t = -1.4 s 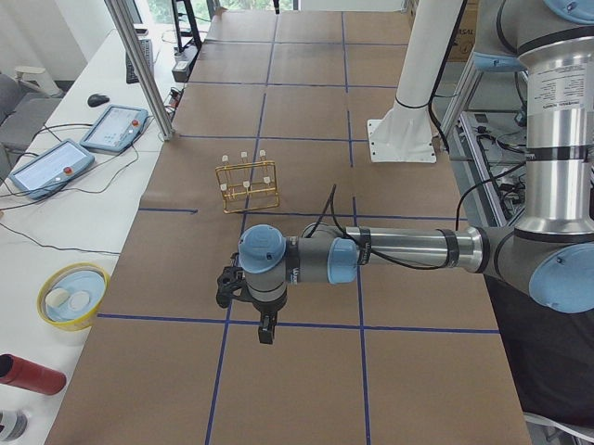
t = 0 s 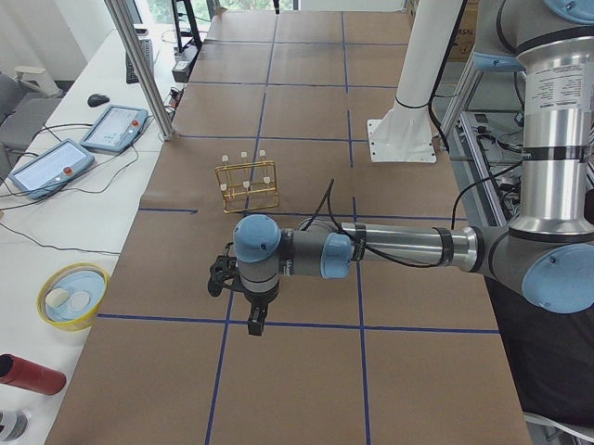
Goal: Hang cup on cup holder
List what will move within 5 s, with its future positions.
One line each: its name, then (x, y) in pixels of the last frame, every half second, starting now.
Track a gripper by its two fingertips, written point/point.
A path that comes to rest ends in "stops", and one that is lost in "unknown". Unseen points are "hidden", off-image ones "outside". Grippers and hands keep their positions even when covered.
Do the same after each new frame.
robot's left gripper: (259, 329)/(267, 295) (246, 319)/(256, 286) (234, 307)/(243, 275) (222, 287)/(232, 255) (217, 258)/(226, 229) (223, 232)/(232, 206) (226, 211)/(235, 187) (233, 208)/(241, 183) (245, 213)/(251, 188) (254, 222)/(258, 197) (257, 236)/(258, 211)

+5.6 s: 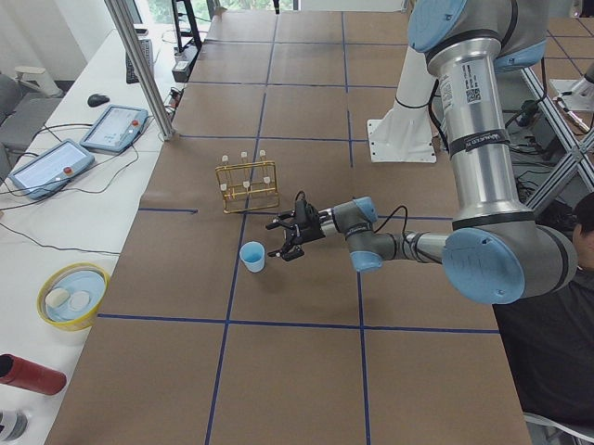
robot's left gripper: (268, 254)/(266, 229) (272, 260)/(272, 236) (276, 259)/(276, 237) (278, 266)/(277, 243) (275, 269)/(274, 246) (267, 270)/(265, 247) (258, 270)/(256, 247) (253, 271)/(251, 248) (247, 273)/(244, 250) stops

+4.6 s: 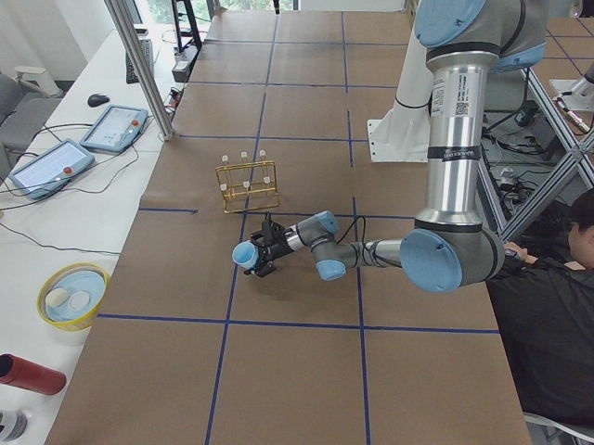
light blue cup: (246, 256) (247, 254) (247, 253) (247, 247) (245, 226) (243, 204) (242, 199) (242, 195) (241, 190) (244, 183) (259, 179)
robot's left gripper: (245, 273)/(242, 250) (246, 273)/(243, 251) (247, 273)/(244, 253) (246, 264)/(245, 247) (244, 241)/(247, 226) (236, 221)/(241, 209) (233, 218)/(241, 209) (230, 206)/(240, 206) (225, 196)/(233, 205) (231, 180)/(234, 198) (247, 168)/(249, 190)

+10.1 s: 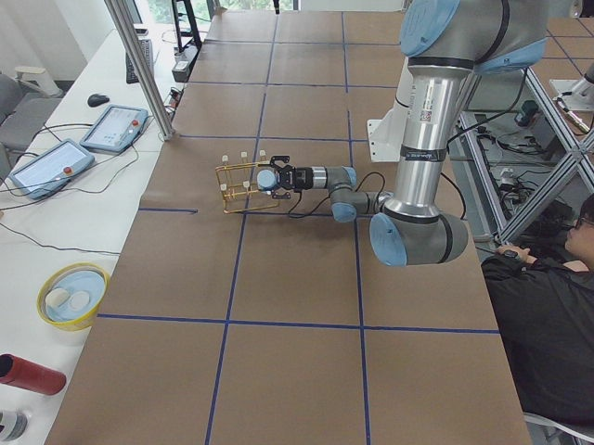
robot's left gripper: (257, 168)/(258, 188) (259, 165)/(259, 191) (258, 165)/(258, 192) (261, 166)/(261, 194) (264, 171)/(262, 194) (263, 181)/(266, 180) (267, 179)/(274, 157) (266, 182)/(277, 161) (256, 198)/(270, 178) (263, 225)/(275, 203) (247, 254)/(260, 230)

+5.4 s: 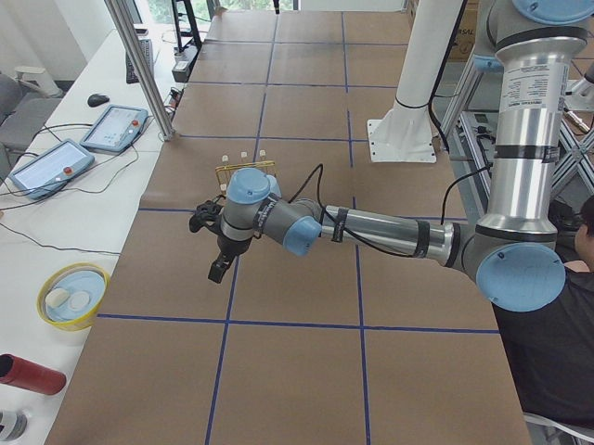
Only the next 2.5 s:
robot's left gripper: (219, 280)/(236, 256) (231, 320)/(246, 289) (241, 328)/(253, 295) (239, 321)/(249, 288) stops

